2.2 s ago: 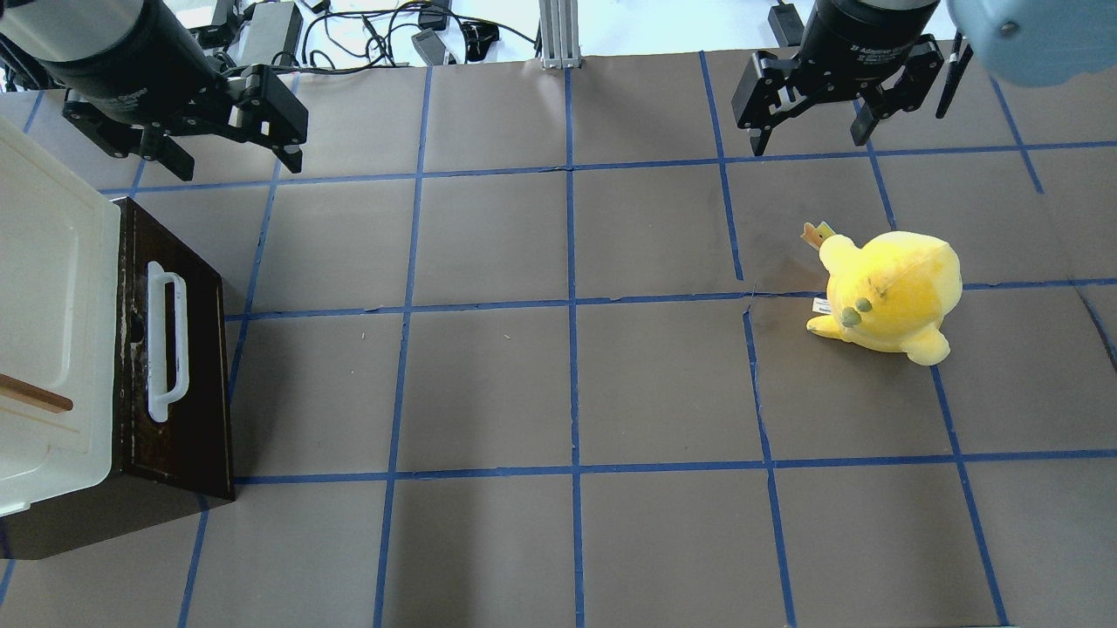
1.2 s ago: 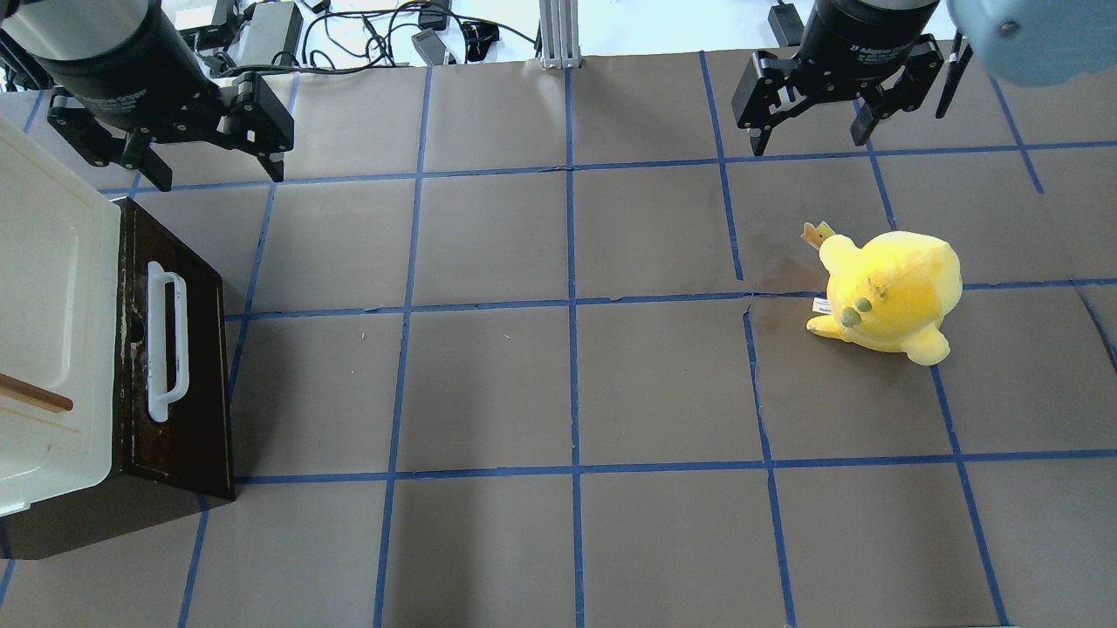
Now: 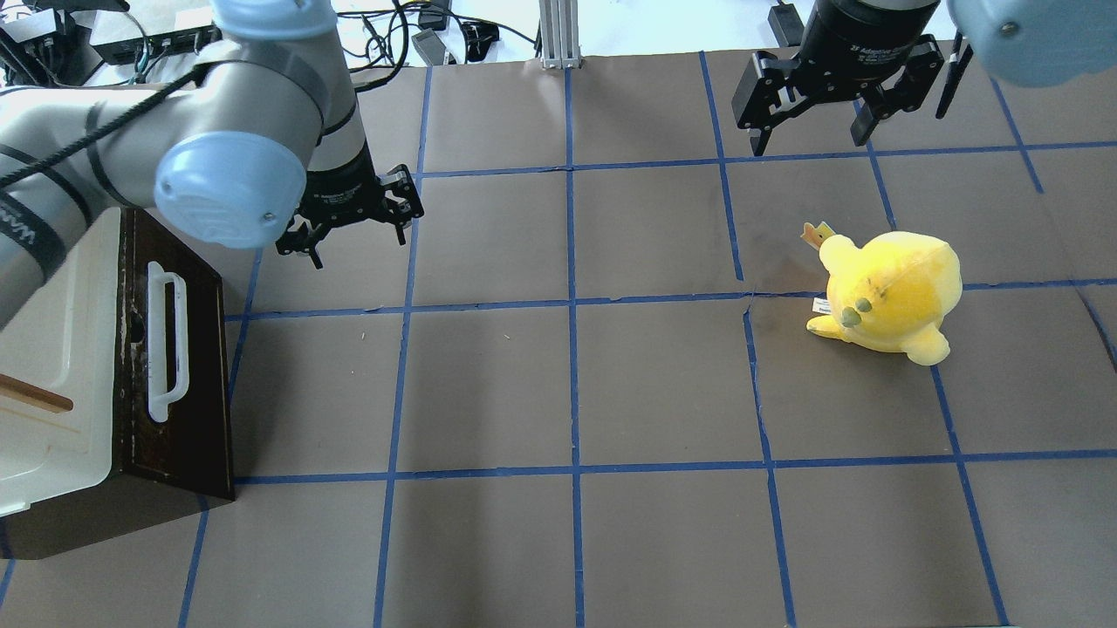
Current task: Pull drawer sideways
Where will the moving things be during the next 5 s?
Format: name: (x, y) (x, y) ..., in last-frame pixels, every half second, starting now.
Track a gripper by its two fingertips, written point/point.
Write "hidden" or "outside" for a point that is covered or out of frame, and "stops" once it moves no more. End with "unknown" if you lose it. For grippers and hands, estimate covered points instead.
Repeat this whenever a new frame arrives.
robot's left gripper: (321, 272)/(394, 252) (274, 283)/(347, 272) (234, 307)/(309, 312) (172, 285)/(244, 313) (171, 287)/(234, 323) (154, 290)/(208, 326) (160, 295)/(209, 328) (158, 303)/(202, 332) (153, 307)/(193, 333) stops

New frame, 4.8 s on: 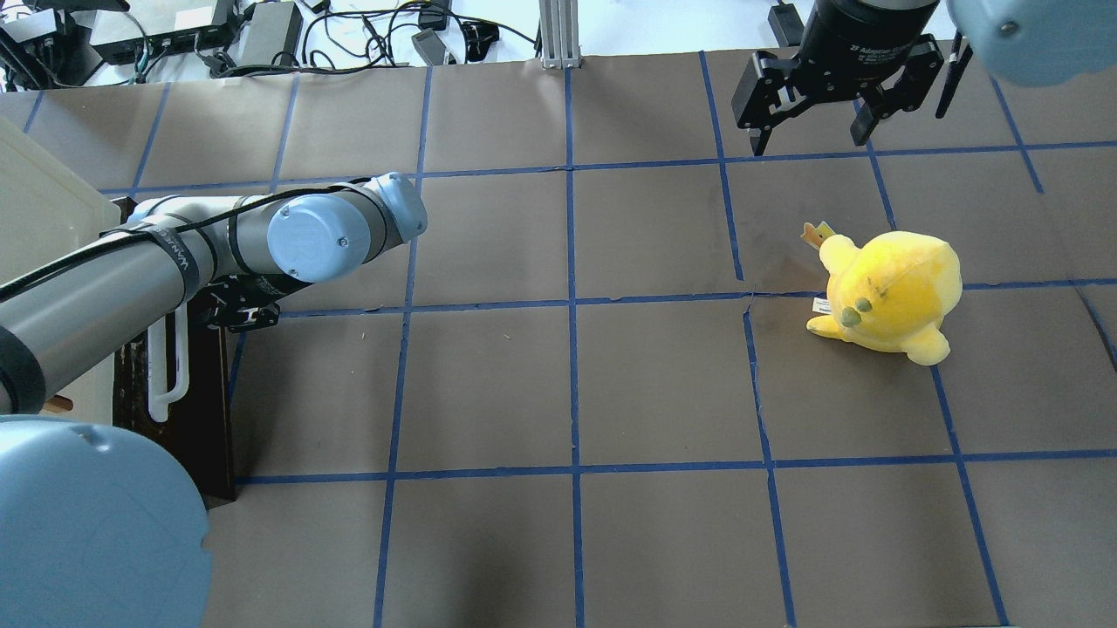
robot's left gripper: (152, 305)/(188, 328) (156, 309)/(185, 328) (157, 311)/(183, 328) (158, 311)/(183, 328) (160, 313)/(182, 328) (162, 315)/(180, 326) (163, 316)/(181, 327) (165, 313)/(182, 325) (167, 312)/(185, 323) (172, 309)/(188, 319) (182, 306)/(197, 316)

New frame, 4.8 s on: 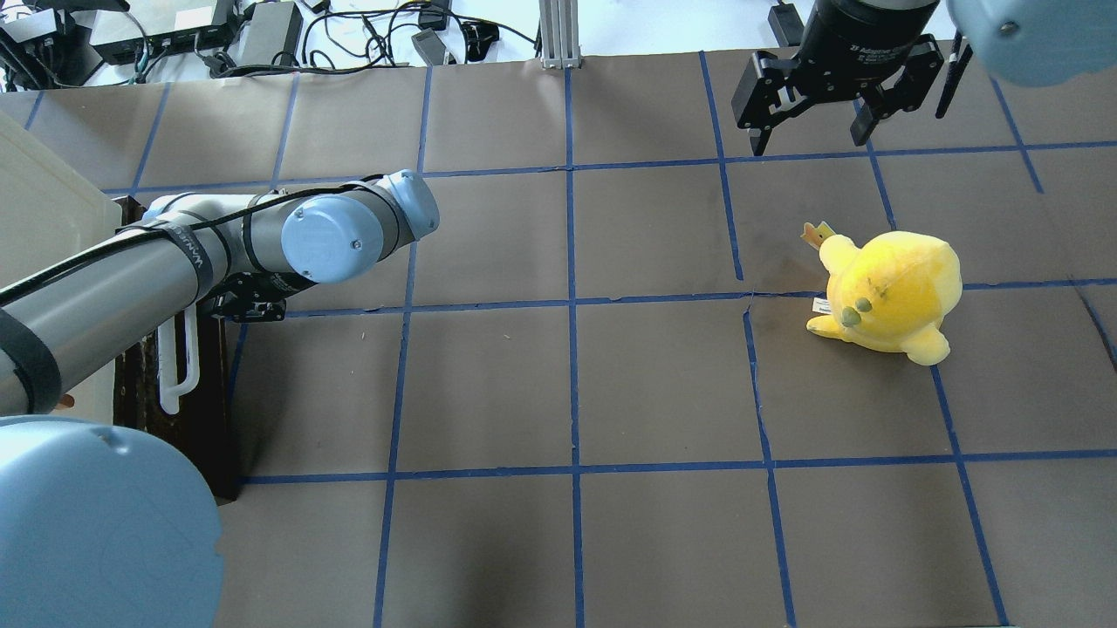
dark wooden drawer with white handle: (150, 342) (160, 341) (170, 340) stops
robot's left gripper: (176, 307)/(191, 317) (191, 305)/(206, 315) (218, 304)/(234, 313) (243, 305)/(258, 314) (243, 302)/(259, 312) (235, 291)/(262, 309) (218, 296)/(263, 326) (216, 301)/(253, 326) (217, 306)/(243, 323) (219, 308)/(239, 321) (219, 305)/(234, 315)

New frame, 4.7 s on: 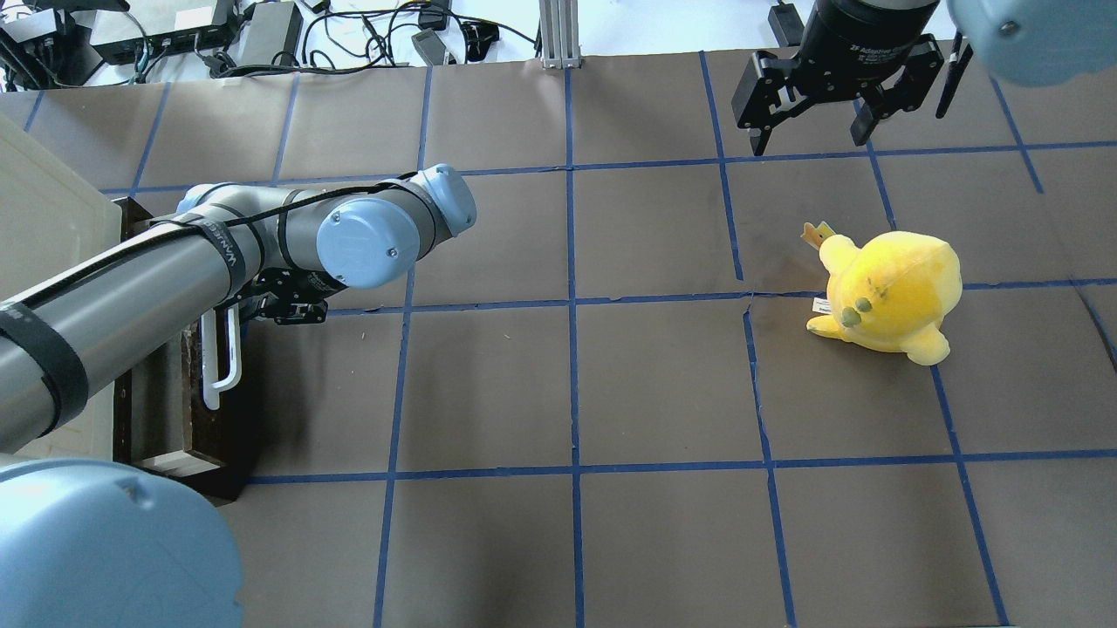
robot's left gripper: (219, 308)/(238, 320) (218, 302)/(233, 312) (219, 296)/(234, 307) (226, 300)/(241, 310) (234, 296)/(249, 307) (249, 296)/(264, 306) (248, 292)/(267, 304) (268, 277)/(319, 302) (303, 239)/(369, 260) (292, 210)/(370, 222) (265, 194)/(347, 200)

